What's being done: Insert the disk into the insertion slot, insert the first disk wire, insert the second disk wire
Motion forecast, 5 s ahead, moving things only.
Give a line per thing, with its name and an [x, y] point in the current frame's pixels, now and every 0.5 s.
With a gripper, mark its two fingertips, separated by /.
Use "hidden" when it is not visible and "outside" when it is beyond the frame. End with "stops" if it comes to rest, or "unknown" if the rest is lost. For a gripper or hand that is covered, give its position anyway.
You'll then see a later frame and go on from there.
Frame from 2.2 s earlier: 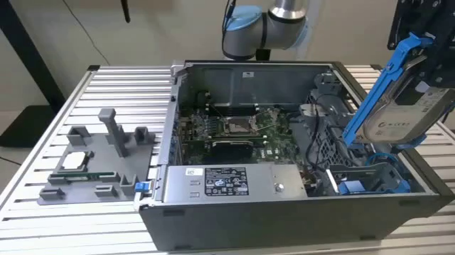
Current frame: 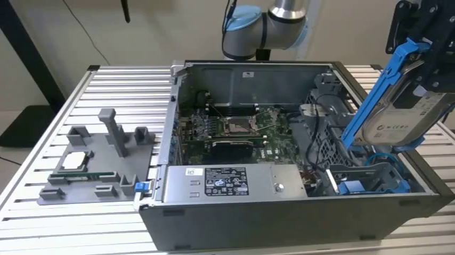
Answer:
hard disk in blue caddy: [407, 101] [406, 102] [405, 103] [405, 104] [404, 106] [402, 108] [401, 110] [400, 111] [399, 113] [397, 116] [395, 119]
gripper: [395, 100]/[395, 101] [395, 101]/[395, 101] [394, 103]/[394, 103] [393, 104]/[393, 104] [392, 106]/[392, 106] [391, 108]/[391, 108] [390, 109]/[390, 109] [388, 111]/[388, 111] [387, 113]/[387, 113] [386, 115]/[386, 115] [385, 118]/[385, 118]

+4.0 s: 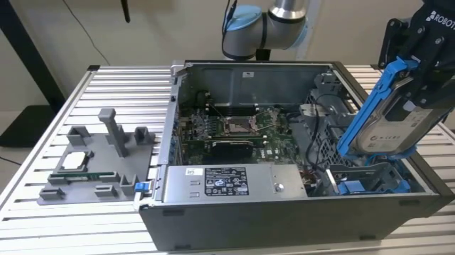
hard disk in blue caddy: [399, 113] [397, 116] [395, 119] [393, 122] [391, 125] [390, 128] [388, 131] [387, 133] [385, 135] [384, 138] [383, 140]
gripper: [387, 113]/[387, 113] [386, 115]/[386, 115] [385, 118]/[385, 118] [383, 121]/[383, 121] [381, 125]/[381, 125] [380, 128]/[380, 128] [379, 131]/[379, 131] [378, 134]/[378, 134] [378, 136]/[378, 136] [377, 138]/[377, 138] [376, 140]/[376, 140]

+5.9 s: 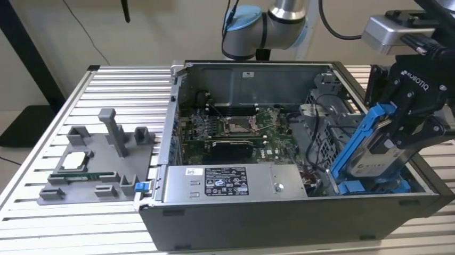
hard disk in blue caddy: [380, 144] [378, 147] [376, 149] [376, 150] [374, 152] [373, 155] [371, 157] [370, 160] [367, 166] [362, 176] [356, 186]
gripper: [372, 146]/[372, 146] [370, 149]/[370, 149] [368, 150]/[368, 150] [367, 151]/[367, 151] [367, 152]/[367, 152] [366, 152]/[366, 152] [366, 152]/[366, 152] [366, 152]/[366, 152] [357, 127]/[387, 170] stops

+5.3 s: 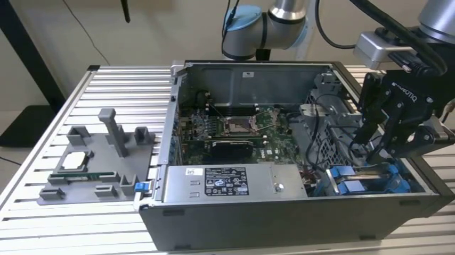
gripper: [357, 127]/[387, 170] [358, 124]/[389, 167] [361, 120]/[392, 163] [361, 117]/[392, 160] [357, 110]/[385, 153] [354, 102]/[378, 146] [354, 102]/[377, 146] [358, 103]/[380, 148] stops

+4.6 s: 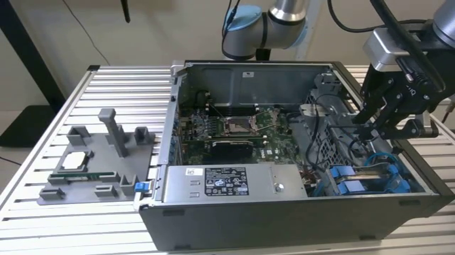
gripper: [356, 105]/[377, 149] [357, 104]/[377, 149] [357, 104]/[377, 148] [358, 103]/[378, 147] [358, 102]/[379, 147] [359, 102]/[380, 147] [359, 101]/[379, 146] [363, 127]/[363, 127] [363, 127]/[363, 127] [367, 133]/[367, 133] [372, 140]/[372, 140]

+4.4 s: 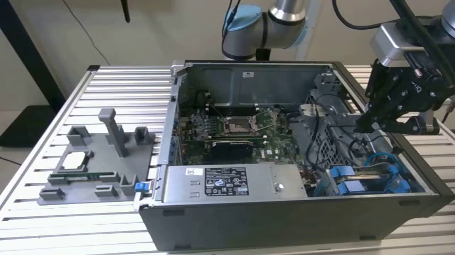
black disk wire: [346, 127] [348, 130] [350, 133] [351, 134] [352, 135] [353, 136] [355, 137] stops
gripper: [366, 131]/[366, 131] [371, 139]/[371, 139] [375, 144]/[375, 144] [375, 144]/[375, 144] [375, 145]/[375, 145] [377, 147]/[377, 147] [380, 151]/[380, 151] [383, 156]/[383, 156] [383, 156]/[383, 156] [384, 157]/[384, 157] [385, 159]/[385, 159]

